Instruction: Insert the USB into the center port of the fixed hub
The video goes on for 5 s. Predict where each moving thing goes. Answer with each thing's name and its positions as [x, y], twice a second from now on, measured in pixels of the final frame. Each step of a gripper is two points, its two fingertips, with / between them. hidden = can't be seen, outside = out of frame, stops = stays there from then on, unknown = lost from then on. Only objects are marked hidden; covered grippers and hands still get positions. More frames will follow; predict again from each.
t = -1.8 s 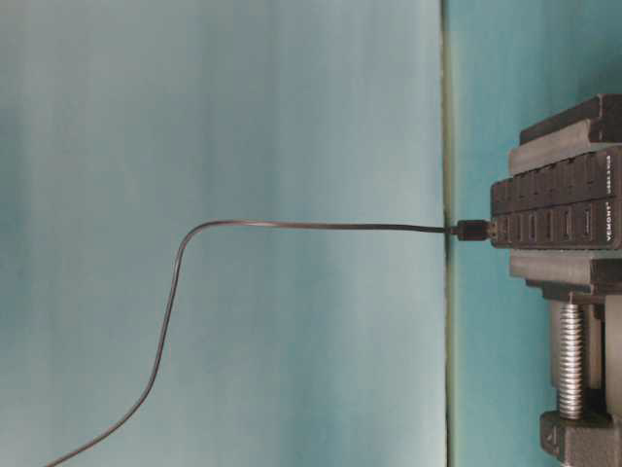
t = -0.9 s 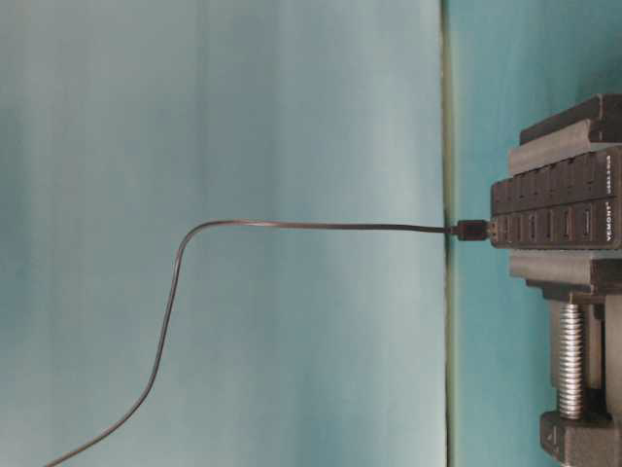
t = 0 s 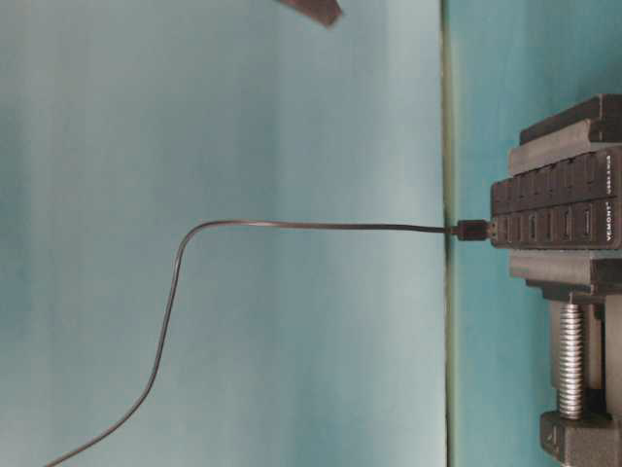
black USB plug with cable: [475, 231] [475, 231] [475, 231] [475, 231] [475, 231] [475, 231] [475, 231] [475, 231] [475, 231] [475, 231] [455, 235]
robot's right gripper: [337, 24]/[337, 24] [377, 100]/[377, 100] [396, 165]/[396, 165] [432, 184]/[432, 184] [425, 194]/[425, 194] [454, 214]/[416, 208] [459, 235]/[419, 225] [470, 249]/[430, 238] [466, 246]/[441, 240] [456, 244]/[451, 243] [449, 248]/[445, 247]

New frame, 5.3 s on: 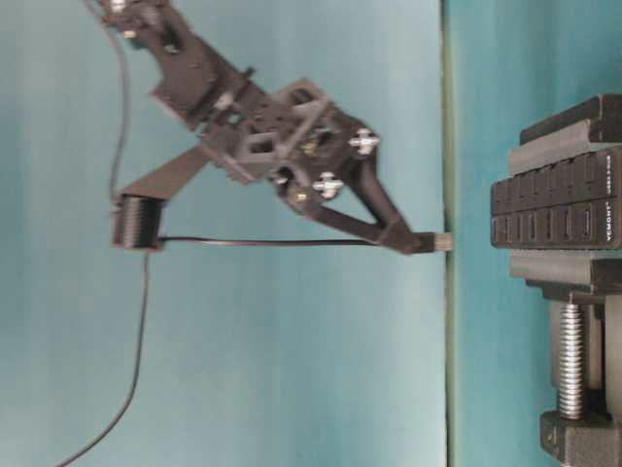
black USB plug with cable: [426, 242] [409, 242] [399, 238] [402, 240] [417, 240] [449, 235] [481, 231] [502, 229] stops
robot's right gripper: [404, 255]/[400, 254] [387, 255]/[383, 254] [373, 251]/[369, 250] [376, 253]/[373, 253] [398, 242]/[395, 242] [424, 246]/[421, 245] [451, 248]/[447, 248] [476, 245]/[472, 244] [481, 245]/[477, 244] [488, 229]/[484, 229] [488, 230]/[484, 230]

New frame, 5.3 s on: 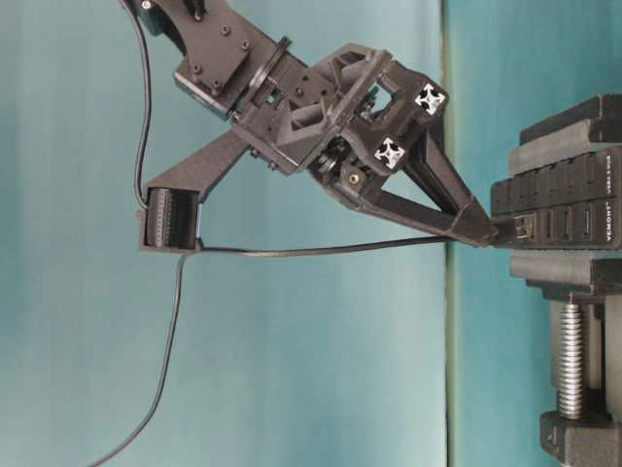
black USB plug with cable: [507, 230] [507, 231] [508, 231] [513, 230] [520, 228] stops
robot's right gripper: [485, 242]/[480, 242] [491, 240]/[486, 240] [487, 243]/[482, 243] [502, 226]/[497, 226] [509, 227]/[504, 227] [523, 218]/[518, 218] [522, 224]/[517, 224] [513, 229]/[508, 228] [516, 237]/[477, 234] [526, 238]/[474, 234] [507, 237]/[459, 234]

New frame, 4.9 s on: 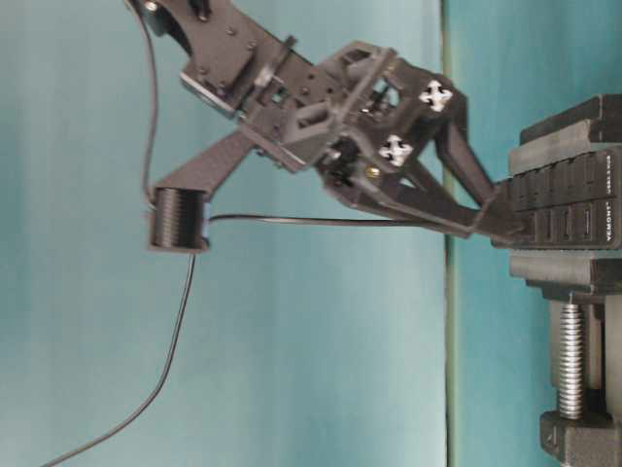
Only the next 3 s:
robot's right gripper: [516, 239]/[466, 235] [493, 209]/[448, 210] [476, 211]/[434, 211] [470, 211]/[429, 211] [474, 207]/[433, 208] stops

